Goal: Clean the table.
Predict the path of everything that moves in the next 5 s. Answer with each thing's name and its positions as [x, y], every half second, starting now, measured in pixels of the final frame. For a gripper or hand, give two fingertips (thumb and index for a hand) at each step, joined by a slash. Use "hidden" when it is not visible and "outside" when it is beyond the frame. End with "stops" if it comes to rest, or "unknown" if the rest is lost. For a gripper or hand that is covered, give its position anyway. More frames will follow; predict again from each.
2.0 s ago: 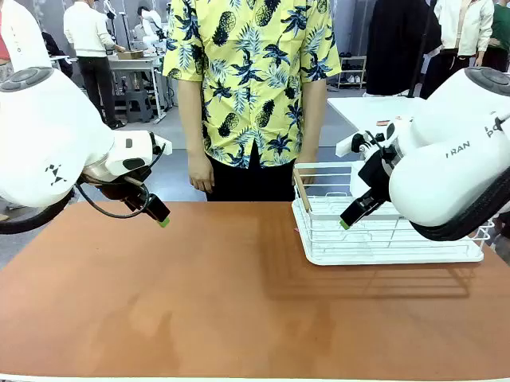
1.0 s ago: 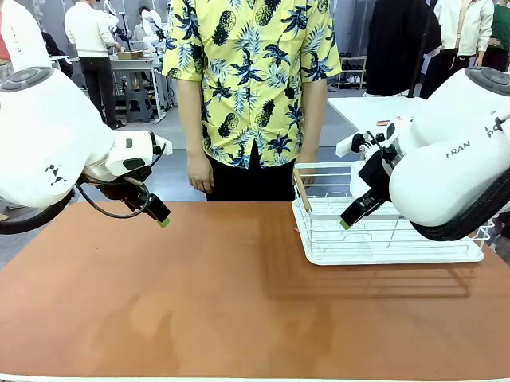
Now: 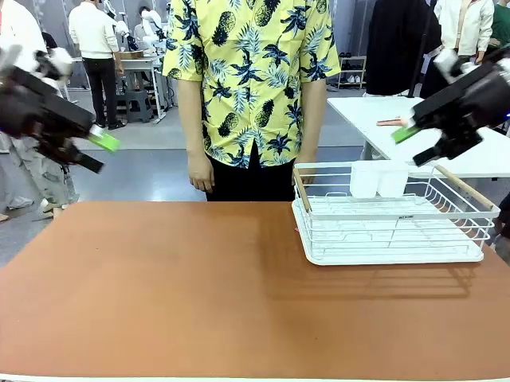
pink-handled lint roller: [398, 121] [398, 121] [398, 121] [398, 121] [398, 121] [398, 121] [398, 121] [400, 119] [393, 111] [337, 118] [269, 130]
hand on the left: [213, 185]/[210, 193] [214, 185]/[211, 193] [213, 185]/[211, 193] [213, 187]/[210, 194] [217, 194]/[213, 200] [226, 198]/[222, 204] [265, 188]/[260, 195] [316, 172]/[310, 181] [310, 165]/[304, 173] [294, 142]/[288, 150] [273, 117]/[268, 127]
hand on the right: [293, 183]/[300, 189] [293, 183]/[300, 189] [293, 183]/[299, 189] [292, 181]/[298, 187] [291, 168]/[295, 175] [300, 152]/[304, 158] [346, 129]/[357, 130] [379, 119]/[395, 118] [376, 113]/[389, 113] [332, 114]/[342, 115] [276, 121]/[281, 126]
robot's left gripper: [110, 148]/[99, 168] outside/[6, 168] outside stops
robot's right gripper: [418, 159]/[400, 135] [502, 143]/[506, 95] outside outside stops

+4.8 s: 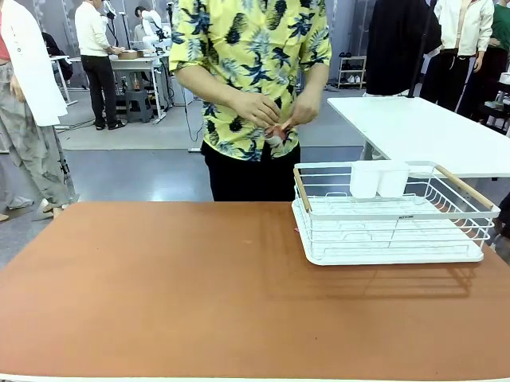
pink-handled lint roller: [277, 132] [259, 126] [230, 126] [195, 128] [165, 124] [125, 124] [103, 130] [93, 129] stops
hand on the left: [280, 114]/[276, 125] [262, 122]/[257, 131] [231, 126]/[225, 136] [194, 127]/[187, 138] [165, 120]/[161, 135] [126, 119]/[126, 135] [105, 124]/[105, 141] [95, 122]/[97, 140] stops
hand on the right: [285, 123]/[290, 126] [261, 118]/[267, 125] [287, 145]/[291, 153] [330, 185]/[333, 191] [321, 191]/[326, 197] [327, 189]/[331, 197] [308, 189]/[312, 196] stops
robot's left gripper: outside outside outside outside outside outside outside [1, 79]/outside [39, 84]/[15, 131] [71, 97]/[46, 139] [76, 98]/[51, 138]

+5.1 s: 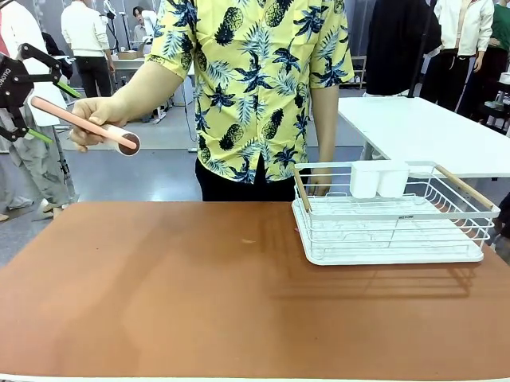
hand on the left: [94, 122]/[96, 140] [92, 123]/[96, 142] [105, 138]/[111, 154] [118, 154]/[125, 166] [131, 169]/[140, 178] [185, 191]/[180, 198] [212, 198]/[208, 205] [214, 197]/[210, 205] stops
robot's left gripper: [78, 99]/[52, 139] [82, 111]/[66, 136] [80, 124]/[78, 128] stops

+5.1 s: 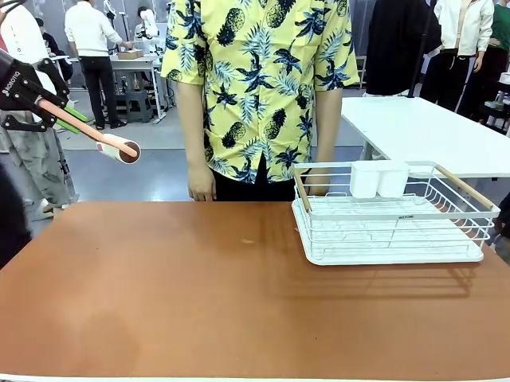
pink-handled lint roller: [95, 134] [95, 134] [95, 134] [95, 134] [95, 134] [93, 135] [80, 136] [110, 153] [124, 160] [138, 167] [198, 176]
white wire dish rack: [392, 213] [392, 213] [392, 213] [368, 179] [344, 146] [309, 110] [302, 107] [280, 108] [256, 103] [231, 97] [251, 99]
hand on the left: [215, 196]/[211, 203] [217, 196]/[213, 203] [291, 191]/[284, 213] [270, 163]/[261, 184] [248, 134]/[238, 156] [226, 102]/[212, 124] [229, 101]/[214, 119] [218, 102]/[205, 119] [201, 98]/[189, 112] [183, 94]/[173, 106] [203, 94]/[194, 107]
hand on the right: [307, 190]/[311, 197] [305, 190]/[309, 197] [430, 167]/[443, 174] [410, 149]/[423, 158] [389, 130]/[402, 142] [356, 107]/[370, 119] [358, 108]/[368, 122] [337, 107]/[345, 118] [314, 105]/[319, 116] [290, 104]/[292, 115] [301, 95]/[308, 106]
robot's left gripper: [84, 122]/[78, 131] [84, 122]/[78, 131] [84, 122]/[78, 131] [84, 122]/[78, 131] [84, 122]/[78, 131] [83, 122]/[77, 130] [72, 122]/[64, 130] [103, 139]/[96, 144] [106, 139]/[99, 144] [121, 152]/[114, 156] [190, 164]/[184, 168]

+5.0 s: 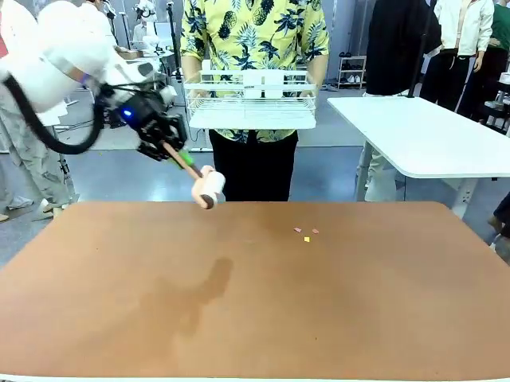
pink-handled lint roller: [198, 176] [240, 195] [245, 197] [247, 200] [256, 203] [260, 206] [264, 213] [274, 217] [291, 219] [313, 220] [322, 215]
white wire dish rack: [251, 99] [256, 91] [257, 94] [260, 97] [260, 94] [256, 92] [258, 94] [263, 95] [261, 92] stops
pink paper scrap: [297, 230] [297, 230] [297, 230] [297, 230] [297, 230] [297, 230] [297, 230] [297, 230] hidden [331, 218] [339, 218]
yellow paper scrap: [307, 240] [307, 240] [307, 240] [307, 240] [307, 240] [307, 240] [307, 240] [307, 240] hidden [326, 225] [337, 218]
orange paper scrap: [316, 232] [316, 232] [316, 232] [316, 232] [316, 232] [316, 232] [316, 232] [316, 232] [316, 232] hidden [329, 210]
hand on the left: [203, 94]/[194, 107] [209, 89]/[198, 99] [213, 92]/[202, 102] [213, 92]/[202, 103] [212, 89]/[201, 100] [209, 86]/[198, 97] [211, 86]/[200, 98] [215, 83]/[203, 96] [211, 83]/[201, 95] [208, 83]/[198, 96] [207, 83]/[198, 97]
hand on the right: [301, 95]/[308, 106] [308, 89]/[316, 100] [311, 90]/[319, 101] [312, 92]/[320, 103] [312, 89]/[320, 100] [311, 89]/[319, 101] [311, 90]/[319, 102] [311, 94]/[320, 102] [308, 93]/[316, 102] stops
robot's left gripper: [190, 164]/[184, 168] [233, 182]/[228, 186] [240, 185]/[235, 189] [242, 188]/[236, 192] [250, 191]/[245, 196] [254, 195]/[249, 199] [258, 202]/[253, 206] [268, 206]/[263, 210] [285, 208]/[280, 212] [306, 210]/[300, 214] [315, 207]/[310, 211]

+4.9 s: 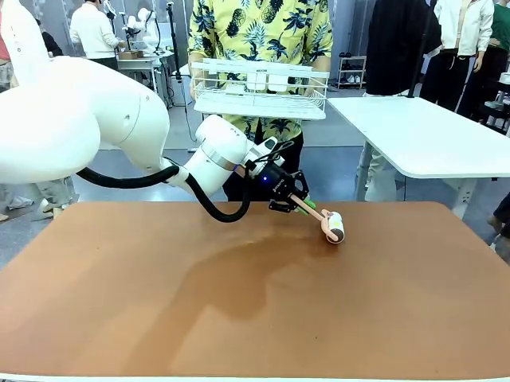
pink-handled lint roller: [322, 220] [322, 197] [293, 179] [234, 167] [175, 165] [154, 168] [133, 171] [127, 172] stops
white wire dish rack: [259, 90] [260, 92] [264, 95] [273, 98] [276, 100] [267, 105] [258, 110] [251, 123] [245, 139] [247, 167] [250, 196]
pink paper scrap: [339, 218] hidden hidden hidden hidden hidden [139, 174] stops
yellow paper scrap: [337, 223] [339, 199] [313, 184] [255, 177] [194, 181] [171, 185] [147, 189] [141, 189] stops
orange paper scrap: [329, 215] [329, 189] [302, 171] [244, 161] [184, 163] [161, 169] [138, 174] [132, 175] stops
hand on the left: [207, 83]/[198, 96] [208, 84]/[198, 98] [214, 82]/[204, 95] [219, 85]/[209, 99] [219, 90]/[210, 105] [208, 92]/[200, 107] [197, 94]/[189, 109] [191, 107]/[181, 123] [185, 121]/[174, 142] [180, 146]/[170, 168] [174, 170]/[166, 192]
hand on the right: [305, 92]/[314, 101] [305, 95]/[314, 103] [309, 95]/[318, 104] [321, 98]/[329, 108] [324, 99]/[333, 109] [317, 101]/[327, 110] [310, 103]/[321, 111] [305, 112]/[316, 122] [301, 124]/[312, 136] [305, 148]/[317, 160] [318, 175]/[329, 186]
robot's left gripper: [314, 208]/[310, 213] [314, 185]/[309, 190] [285, 167]/[280, 172] [222, 151]/[215, 156] [162, 150]/[154, 153] [129, 147]/[119, 148] [129, 158]/[119, 159] stops

